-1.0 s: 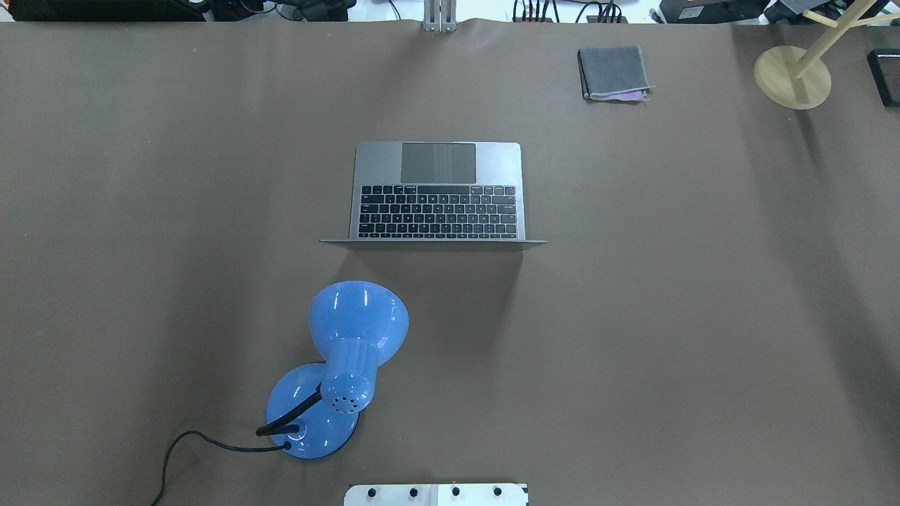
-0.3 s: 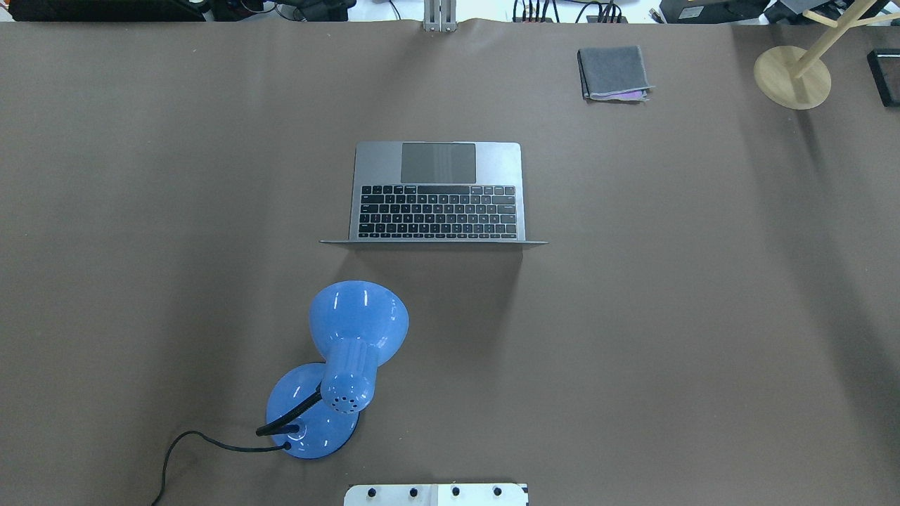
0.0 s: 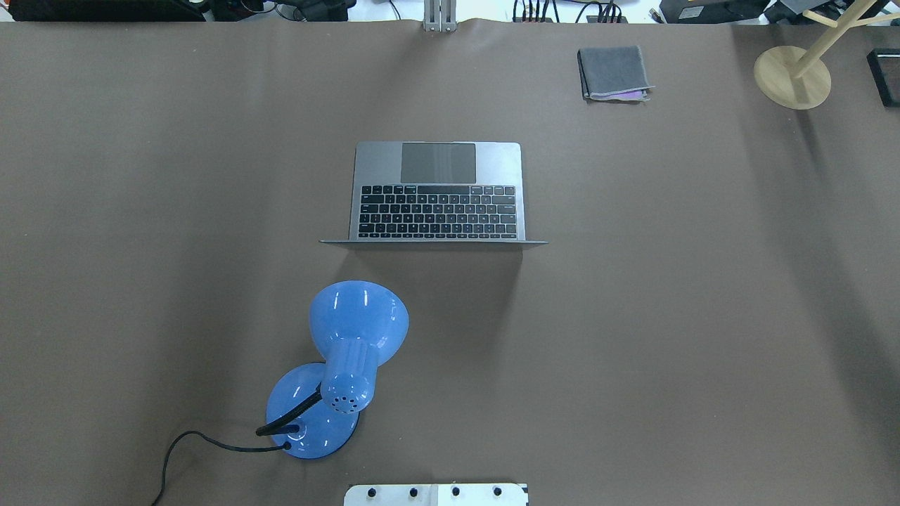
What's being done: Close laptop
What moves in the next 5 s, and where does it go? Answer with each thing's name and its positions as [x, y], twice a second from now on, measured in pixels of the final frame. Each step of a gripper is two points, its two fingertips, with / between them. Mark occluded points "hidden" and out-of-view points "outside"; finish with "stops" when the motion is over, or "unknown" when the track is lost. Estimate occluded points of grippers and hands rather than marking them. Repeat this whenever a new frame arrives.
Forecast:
robot's left gripper: outside outside outside outside outside [182, 257]/[182, 257] [281, 279]/[281, 279] [326, 275]/[326, 275] [348, 261]/[348, 261] [348, 232]/[348, 232] [352, 195]/[352, 195]
robot's right gripper: outside outside outside [888, 212]/outside [737, 243]/[754, 243] [609, 286]/[609, 286] [541, 280]/[541, 280] [530, 279]/[530, 279] [530, 267]/[530, 267] [521, 239]/[521, 239] [514, 188]/[514, 188]

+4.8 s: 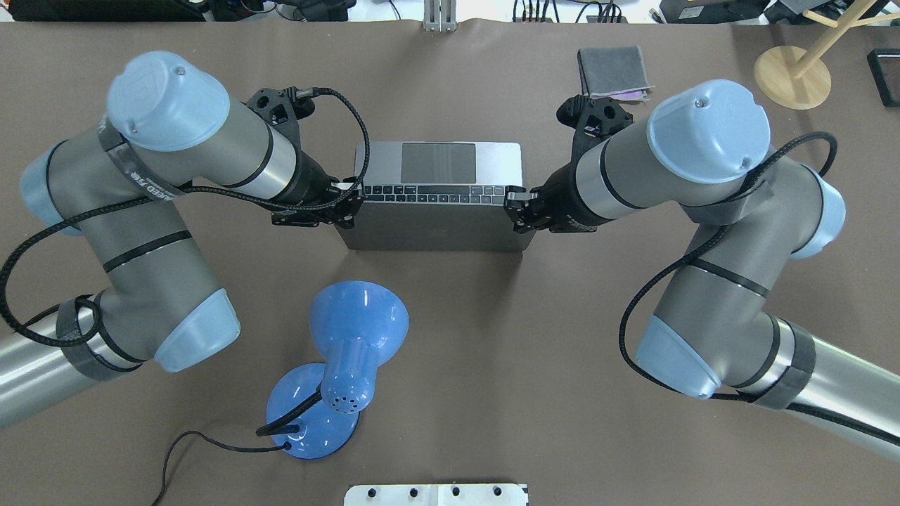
robot's left gripper: [350, 211]/[350, 211] [354, 172]/[354, 172] [366, 138]/[366, 138] [375, 135]/[375, 135] [381, 143]/[381, 143] [386, 134]/[387, 134] [270, 129]/[298, 123] [8, 158]/[61, 160] outside outside outside
robot's right gripper: [516, 211]/[516, 211] [511, 160]/[511, 160] [501, 135]/[501, 135] [497, 137]/[497, 137] [499, 152]/[499, 152] [502, 125]/[502, 125] [633, 84]/[633, 84] [846, 133]/[862, 136] outside outside outside

